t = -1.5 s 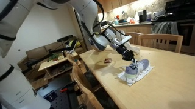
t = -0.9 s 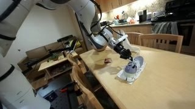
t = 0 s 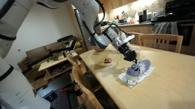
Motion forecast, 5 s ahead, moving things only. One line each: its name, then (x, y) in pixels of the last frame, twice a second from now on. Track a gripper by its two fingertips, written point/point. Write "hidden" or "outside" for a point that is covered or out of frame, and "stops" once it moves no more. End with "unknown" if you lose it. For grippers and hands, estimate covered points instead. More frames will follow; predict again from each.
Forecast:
gripper: (138, 63)/(138, 64) (137, 61)/(137, 61) (138, 61)/(137, 62) (138, 60)/(134, 64) (136, 59)/(130, 63) (136, 56)/(131, 60) (133, 51)/(130, 54) (129, 57)/(126, 59) (129, 60)/(126, 63) (130, 59)/(127, 62) (131, 57)/(127, 60)

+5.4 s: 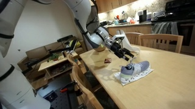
gripper: (133, 57)/(128, 60) (135, 59)/(132, 61) (134, 59)/(131, 61) (133, 57)/(128, 60) (132, 57)/(127, 60) (132, 59)/(130, 60) (131, 59)/(131, 60) (130, 58)/(130, 58) (129, 55)/(129, 55) (129, 51)/(129, 51) (124, 46)/(123, 46)

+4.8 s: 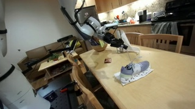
white shoelace: (132, 61) (132, 60) (131, 60) (130, 58) (129, 56) (127, 55) (127, 56) (129, 62) (131, 66) stops
gripper: (127, 48)/(126, 48) (122, 45)/(122, 45) (122, 46)/(122, 46) (121, 39)/(121, 39) (116, 30)/(116, 30) (111, 25)/(111, 25) (111, 25)/(111, 26) (112, 23)/(109, 28) (113, 22)/(106, 32) (114, 32)/(109, 41) (118, 42)/(113, 50)

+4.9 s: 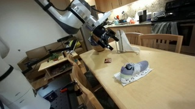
gripper: (117, 41)/(112, 49) (125, 46)/(116, 54) (131, 47)/(121, 55) (134, 47)/(128, 55) (132, 45)/(127, 53) (133, 47)/(131, 54) (137, 52)/(134, 59) (141, 52)/(137, 59) (143, 57)/(138, 64) (141, 59)/(137, 65) (141, 59)/(138, 65)

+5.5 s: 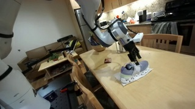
gripper: (140, 59)/(138, 65) (138, 59)/(134, 65) (137, 59)/(132, 65) (136, 62)/(133, 67) (136, 64)/(135, 65) (135, 62)/(135, 62) (136, 59)/(134, 63) (141, 56)/(136, 62) (143, 55)/(139, 62) (142, 54)/(139, 61) (139, 56)/(137, 63)

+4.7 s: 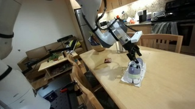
purple-grey running shoe: (135, 71) (135, 71) (135, 71) (135, 71) (136, 71) (137, 71) (137, 71) (138, 71) (138, 71) stops
white paper towel sheet: (134, 74) (134, 74) (134, 74) (134, 74) (135, 74) (136, 74) (136, 74) (137, 74) (138, 74) stops
white shoelace: (133, 64) (132, 64) (132, 64) (132, 64) (135, 64) (137, 64) (137, 64) (136, 63) (135, 63) stops
gripper: (140, 56)/(138, 63) (138, 56)/(136, 62) (137, 55)/(134, 62) (138, 57)/(135, 63) (141, 57)/(139, 63) (140, 56)/(138, 62) (138, 57)/(136, 62) (140, 56)/(139, 61) (141, 55)/(140, 61) (140, 53)/(139, 59) (140, 51)/(139, 57)

